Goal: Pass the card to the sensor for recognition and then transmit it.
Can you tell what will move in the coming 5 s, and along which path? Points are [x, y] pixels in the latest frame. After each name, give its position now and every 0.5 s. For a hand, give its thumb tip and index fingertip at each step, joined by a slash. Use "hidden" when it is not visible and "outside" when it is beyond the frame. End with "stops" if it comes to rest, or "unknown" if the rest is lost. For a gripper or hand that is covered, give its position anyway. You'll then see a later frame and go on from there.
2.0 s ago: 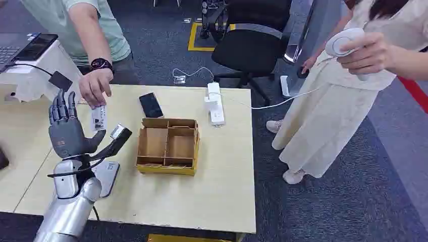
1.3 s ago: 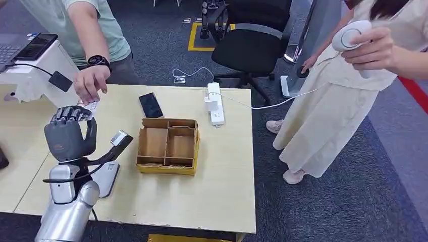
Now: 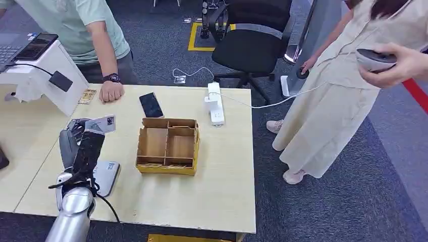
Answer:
white ID card: [101, 125] [105, 134] [102, 145] [92, 163] [89, 174] [93, 173] [99, 168] [100, 165] [87, 170] [88, 173] [99, 181]
gray robot hand: [92, 127]/[89, 120] [98, 134]/[92, 129] [96, 145]/[88, 141] [85, 162]/[79, 157] [83, 173]/[76, 168] [87, 172]/[80, 168] [93, 166]/[86, 163] [94, 163]/[87, 160] [81, 169]/[75, 165] [83, 172]/[76, 168] [94, 178]/[87, 173]
woman's right hand (as seen in image): [375, 49]/[360, 68] [369, 76]/[357, 94] [372, 96]/[362, 113] [383, 100]/[372, 115] [367, 94]/[358, 110] [353, 89]/[345, 105] [351, 89]/[343, 106] [347, 92]/[340, 109] [333, 99]/[331, 117] [317, 98]/[317, 115] [306, 98]/[308, 116]

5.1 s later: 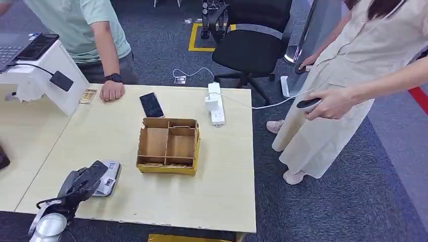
white ID card: [102, 183] [108, 178] [107, 172] [88, 146] [69, 111] [80, 96] [92, 86] [98, 83] [99, 89] [99, 96] [100, 102]
gray robot hand: [96, 180]/[90, 174] [102, 175]/[94, 168] [101, 170]/[93, 164] [84, 147]/[76, 140] [71, 115]/[61, 104] [82, 96]/[70, 89] [93, 86]/[83, 80] [93, 86]/[80, 68] [86, 100]/[64, 75] [79, 113]/[47, 83] [72, 127]/[31, 90]
man's hand with wristwatch: [101, 98]/[105, 102] [103, 98]/[107, 102] [100, 94]/[105, 97] [89, 86]/[95, 88] [76, 84]/[88, 86] [84, 86]/[90, 88] [96, 78]/[102, 81] [101, 75]/[107, 80] [100, 83]/[105, 88] [100, 90]/[104, 96] [99, 98]/[102, 104]
woman's right hand (as seen in image): [304, 98]/[306, 116] [318, 80]/[314, 98] [358, 38]/[342, 62] [344, 14]/[323, 36] [297, 3]/[278, 23] [274, 0]/[259, 13] [280, 0]/[266, 7] [282, 0]/[270, 5] [323, 10]/[311, 18] [364, 21]/[351, 31] [405, 31]/[392, 44]

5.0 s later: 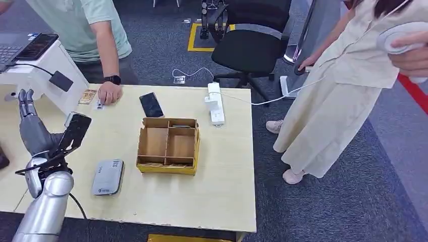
gray robot hand: [72, 127]/[31, 90] [68, 134]/[27, 94] [83, 146]/[56, 107] [110, 155]/[93, 115] [121, 158]/[107, 118] [130, 164]/[121, 124] [128, 173]/[119, 134] [128, 180]/[118, 141] [138, 181]/[131, 143] [148, 182]/[144, 145] [152, 174]/[150, 136]
man's hand with wristwatch: [99, 98]/[102, 104] [96, 103]/[101, 107] [97, 104]/[101, 107] [98, 102]/[101, 107] [98, 102]/[101, 106] [95, 97]/[98, 101] [71, 62]/[70, 73] [43, 20]/[38, 43] [44, 21]/[42, 40] [46, 21]/[46, 37] [61, 41]/[66, 56]
woman's right hand (as seen in image): [405, 31]/[392, 44] [391, 31]/[376, 43] [371, 25]/[356, 36] [353, 27]/[339, 37] [342, 31]/[328, 41] [351, 48]/[336, 58] [361, 56]/[346, 66] [359, 56]/[344, 65] [340, 51]/[325, 59] [321, 45]/[306, 53] [329, 48]/[314, 57]

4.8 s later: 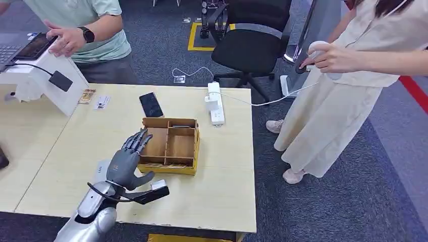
gray robot hand: [153, 173]/[152, 136] [149, 175]/[148, 138] [147, 177]/[146, 141] [146, 182]/[146, 150] [150, 181]/[152, 162] [155, 178]/[157, 150] [161, 176]/[162, 139] [157, 175]/[160, 141] [157, 173]/[160, 146] [156, 168]/[157, 157] [156, 162]/[157, 157]
man's hand with wristwatch: [45, 21]/[47, 37] [86, 71]/[95, 83] [100, 92]/[112, 102] stops
woman's right hand (as seen in image): [323, 44]/[308, 53] [337, 54]/[323, 63] [343, 58]/[328, 67] [336, 58]/[322, 66] [330, 51]/[315, 59] [325, 52]/[309, 60] [320, 53]/[302, 62] [323, 54]/[307, 63] [327, 49]/[313, 58] [327, 44]/[312, 53] [328, 26]/[314, 36]

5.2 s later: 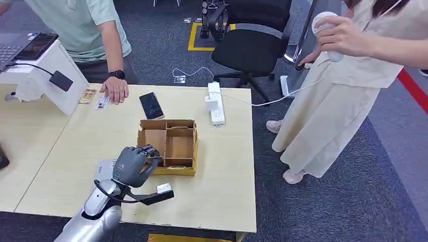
yellow patterned card: [151, 158] [142, 134] [132, 95] [129, 78] [127, 73] [125, 71] [115, 70] [107, 79] [99, 86] [91, 93] [92, 96]
gray robot hand: [157, 159]/[157, 154] [144, 135]/[142, 128] [134, 96]/[132, 91] [132, 78]/[130, 72] [130, 74]/[127, 67] [128, 72]/[125, 65] [117, 70]/[114, 64] [118, 77]/[93, 49] [106, 88]/[72, 55] [91, 100]/[53, 67] [81, 114]/[37, 82]
man's hand with wristwatch: [100, 92]/[111, 102] [100, 92]/[111, 102] [107, 78]/[117, 84] [118, 72]/[124, 80] [123, 70]/[127, 79] [125, 68]/[128, 78] [120, 68]/[121, 78] [106, 75]/[106, 82] [99, 80]/[100, 86] [94, 84]/[96, 88] [96, 88]/[100, 92]
woman's right hand (as seen in image): [330, 16]/[315, 26] [312, 1]/[299, 12] [284, 0]/[273, 3] [260, 0]/[248, 3] [248, 0]/[235, 4] [239, 0]/[225, 6] [238, 0]/[226, 12] [240, 0]/[225, 6] [290, 15]/[274, 23] [352, 34]/[335, 46] [409, 40]/[394, 51]

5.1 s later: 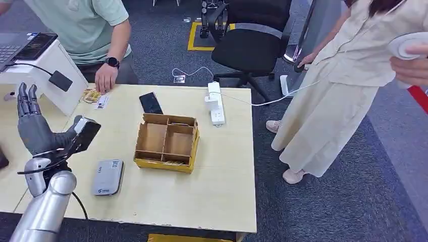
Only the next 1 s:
yellow patterned card: [92, 96] [98, 98] [102, 92]
gray robot hand: [80, 117]/[34, 86] [86, 140]/[27, 114] [92, 154]/[31, 130]
man's hand with wristwatch: [96, 89]/[101, 93] [90, 90]/[93, 94] [90, 84]/[94, 87]

